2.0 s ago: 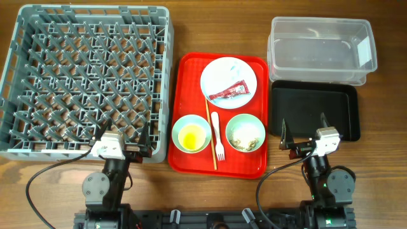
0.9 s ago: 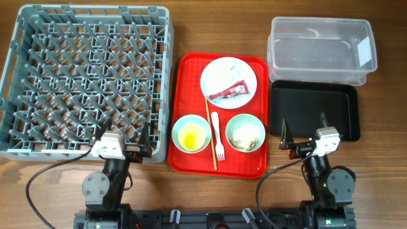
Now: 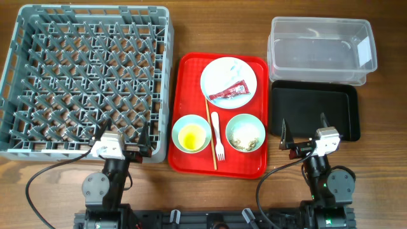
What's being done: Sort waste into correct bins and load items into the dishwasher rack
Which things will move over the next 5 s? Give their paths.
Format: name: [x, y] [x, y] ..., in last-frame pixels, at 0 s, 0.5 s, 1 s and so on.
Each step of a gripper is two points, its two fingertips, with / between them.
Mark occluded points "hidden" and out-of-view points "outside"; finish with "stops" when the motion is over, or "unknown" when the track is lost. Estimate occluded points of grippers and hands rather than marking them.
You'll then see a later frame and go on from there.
crumpled white napkin: [230, 73] [230, 73] [230, 73] [230, 73] [230, 73] [230, 73] hidden hidden hidden hidden [307, 49]
robot's left gripper: [111, 119]/[145, 123] [103, 106]/[139, 106] [113, 106]/[146, 104] stops
robot's right gripper: [285, 119]/[320, 114] [285, 119]/[320, 114] [285, 119]/[320, 114] [286, 113]/[321, 109] [284, 75]/[319, 73] [257, 52]/[286, 48] [220, 74]/[244, 76] [224, 79]/[230, 80] [236, 69]/[236, 69] [281, 28]/[309, 38] [219, 87]/[243, 72]

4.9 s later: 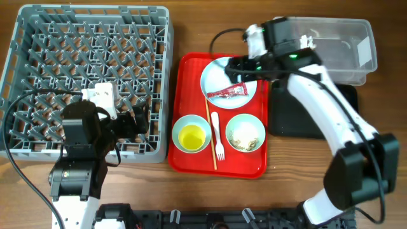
red wrapper: [229, 92] [229, 92] [230, 89] [250, 36] [301, 49] [324, 62] stops
green bowl: [245, 133] [245, 133] [245, 133] [245, 133] [245, 133] [245, 133] [245, 133] [247, 131] [250, 121] [283, 99] [293, 94]
rice and food scraps: [245, 138] [245, 138] [245, 138] [245, 138] [245, 138] [245, 138] [245, 138] [246, 136] [249, 126] [284, 105] [298, 104]
robot's right gripper: [224, 74]/[249, 68] [225, 101]/[239, 78] [226, 93]/[230, 86] [241, 48]/[242, 48] [293, 18]/[320, 29] [260, 65]/[289, 71] [223, 127]/[242, 127] [225, 132]/[234, 132] [232, 128]/[233, 128] [269, 90]/[270, 90] [290, 81]/[290, 81]

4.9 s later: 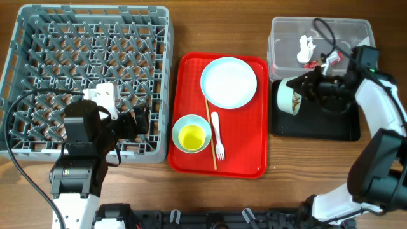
green bowl: [289, 96] [308, 88] [314, 84] [305, 84] [287, 81] [239, 84] [228, 86] stops
rice and food scraps: [294, 102] [312, 113] [321, 115] stops
yellow cup: [192, 137] [192, 137] [192, 137] [192, 137] [192, 137] [192, 137] [193, 135] [194, 134] [195, 132] [206, 79] [207, 64]
robot's left gripper: [114, 107]/[147, 106] [114, 107]/[147, 106] [114, 107]/[147, 106] [114, 107]/[147, 105] [114, 107]/[147, 105] [114, 107]/[147, 105] [114, 107]/[147, 105] [114, 107]/[147, 105] [114, 107]/[147, 105] [142, 81]/[168, 86] [174, 63]/[182, 82]
robot's right gripper: [288, 84]/[288, 84] [319, 74]/[319, 74] [327, 70]/[327, 70] [317, 73]/[317, 73] [288, 79]/[289, 79] [222, 77]/[222, 77] [212, 102]/[222, 97] [198, 127]/[209, 121] [205, 129]/[205, 129] [222, 67]/[222, 67] [215, 66]/[215, 66]

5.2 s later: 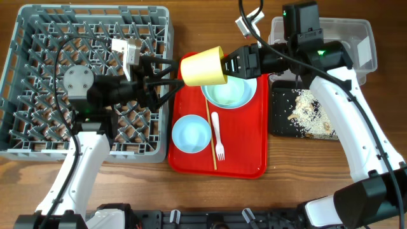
yellow cup: [203, 67] [195, 74] [195, 74] [195, 73] [163, 66] [120, 66] [109, 85] [107, 109] [108, 113] [111, 116] [111, 116]
robot's left gripper: [177, 64]/[183, 84] [184, 63]/[187, 88] [191, 70]/[193, 88] [191, 71]/[192, 86] [159, 73]/[163, 74] [110, 74]/[117, 70] [84, 100]/[95, 90] [94, 123]/[107, 113] [90, 123]/[115, 105] [88, 109]/[115, 92] [165, 96]/[194, 97]
robot's right gripper: [213, 69]/[213, 69] [205, 75]/[205, 75] [205, 75]/[205, 75] [205, 75]/[205, 75] [223, 64]/[230, 65] [267, 72]/[278, 74] [317, 74]/[328, 78] [318, 76]/[329, 80] [314, 76]/[332, 82] [311, 74]/[336, 83] [307, 73]/[340, 84]

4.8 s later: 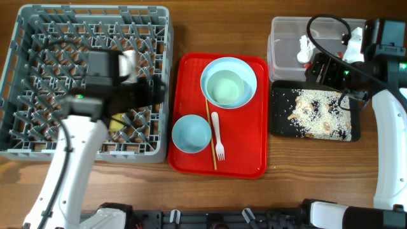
light blue bowl: [191, 134] [191, 134] [192, 130] [177, 100] [145, 62] [123, 57] [109, 64] [108, 70] stops
robot's left gripper: [136, 93]/[166, 88] [194, 118]/[217, 123] [212, 136]/[214, 137] [211, 99]/[211, 99] [143, 55]/[143, 55] [123, 53]/[123, 53] [102, 69]/[106, 63] [83, 82]/[89, 66] [134, 56]/[158, 57] [222, 64]/[245, 81] [235, 91]/[244, 98]

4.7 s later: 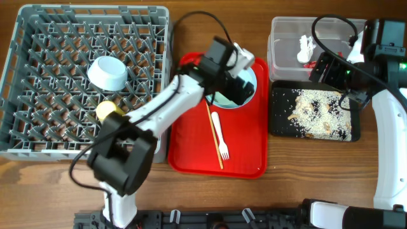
green bowl: [226, 88] hidden hidden hidden [146, 25] [138, 35] [130, 40] [125, 45] stops
robot's left gripper: [232, 77]/[252, 93] [233, 94]/[238, 98] [234, 91]/[234, 91] [190, 34]/[190, 34] [149, 23]/[149, 23] [126, 36]/[129, 26] [86, 38]/[86, 24] [124, 56]/[147, 41] [187, 113]/[217, 109] [190, 129]/[218, 127] [188, 132]/[214, 130]

